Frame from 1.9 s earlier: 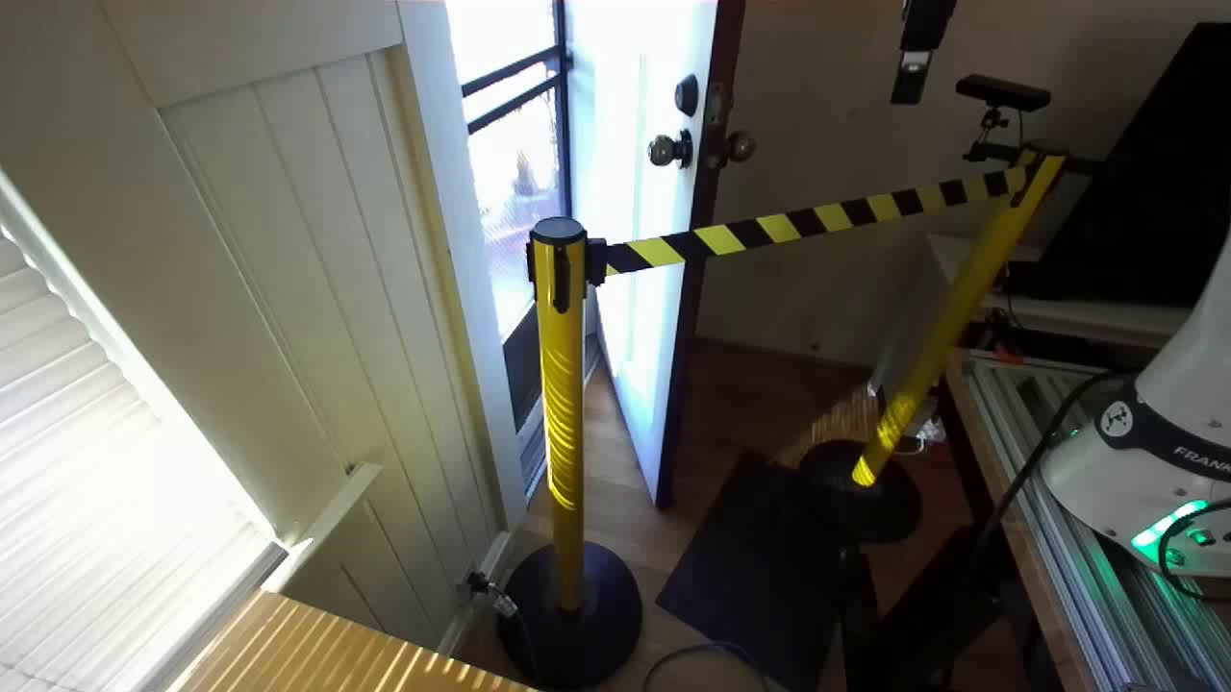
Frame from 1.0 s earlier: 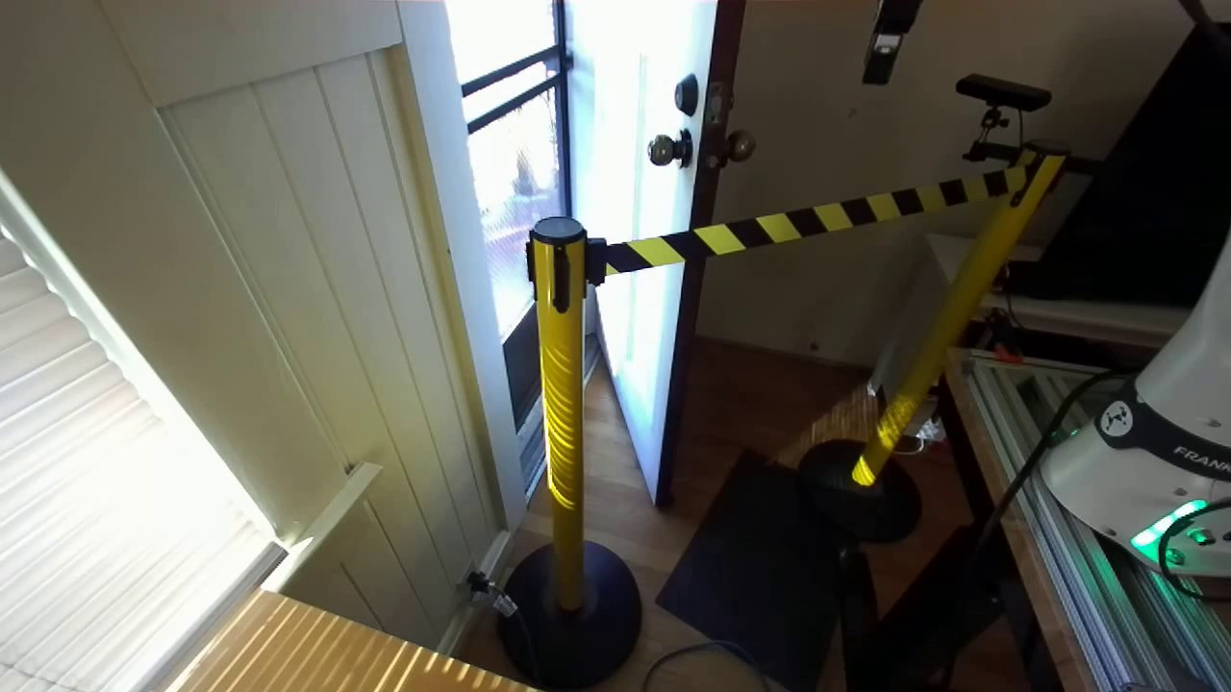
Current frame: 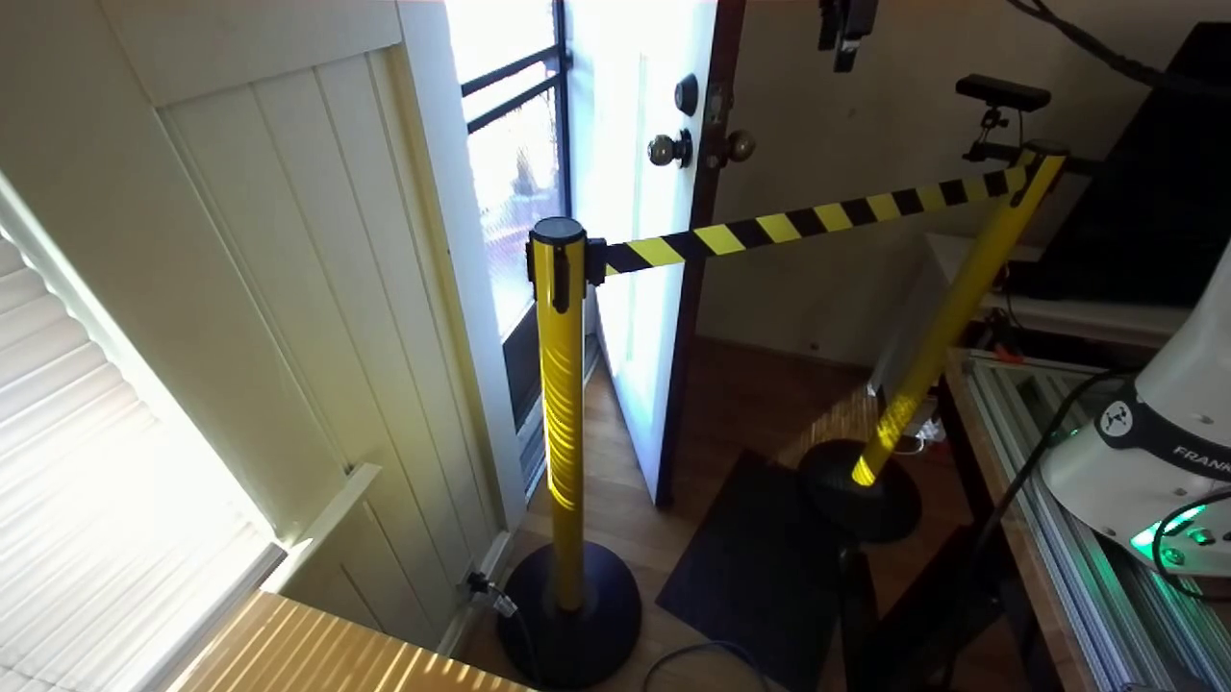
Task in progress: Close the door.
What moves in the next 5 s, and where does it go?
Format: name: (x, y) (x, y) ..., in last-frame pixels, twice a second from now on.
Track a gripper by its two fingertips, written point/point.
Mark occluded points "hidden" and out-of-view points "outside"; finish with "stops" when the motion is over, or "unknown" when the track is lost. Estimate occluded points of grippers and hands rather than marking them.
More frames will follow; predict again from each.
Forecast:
wooden door with brass knobs: (648, 196) (648, 196) (648, 196) (645, 196) (626, 198) (607, 199) (588, 199) (569, 196) (549, 194) (539, 192) (539, 192)
gripper: (827, 49)/(842, 70) (810, 54)/(820, 71) (782, 24)/(783, 31) (740, 14)/(740, 15) (716, 12)/(716, 12) (663, 17)/(663, 17) (587, 25)/(587, 25) (623, 51)/(623, 51) (631, 43)/(631, 43) (628, 42)/(628, 42) (551, 40)/(551, 40)

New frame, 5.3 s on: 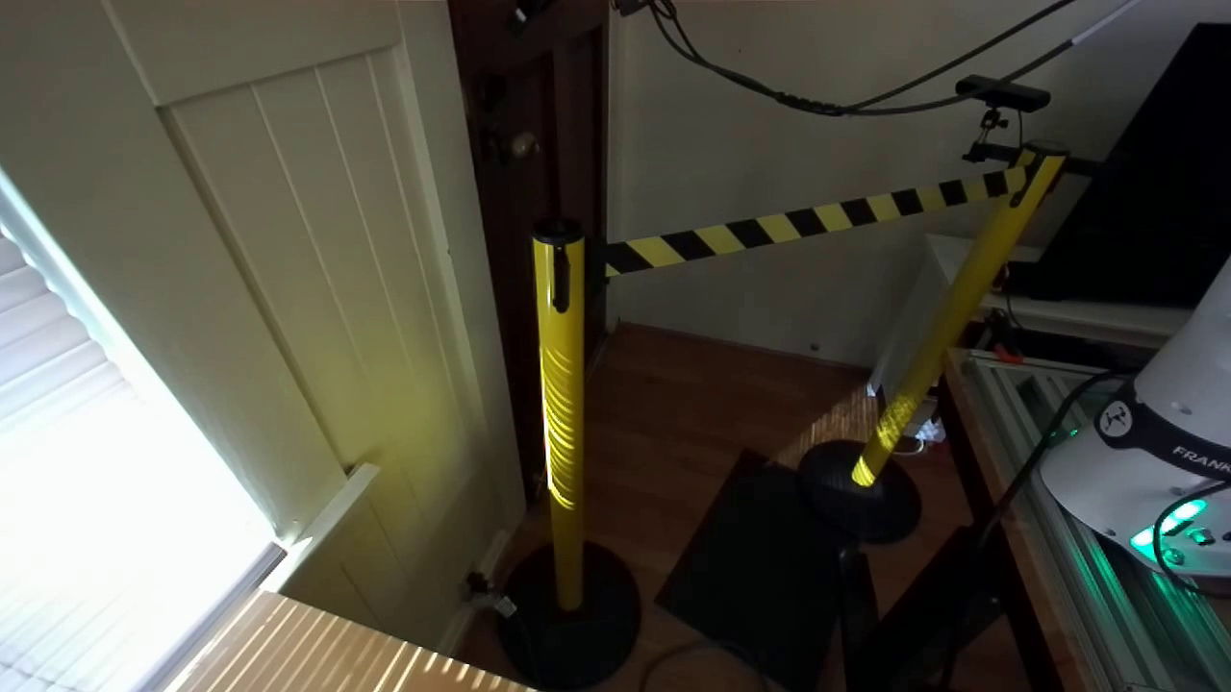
gripper: (513, 26)/(513, 26) (482, 13)/(481, 13) (469, 12)/(469, 13) (466, 13)/(466, 13) (462, 12)/(461, 12) (456, 12)/(455, 12) (453, 11)/(452, 11) (474, 35)/(473, 35) (561, 21)/(555, 21) outside outside

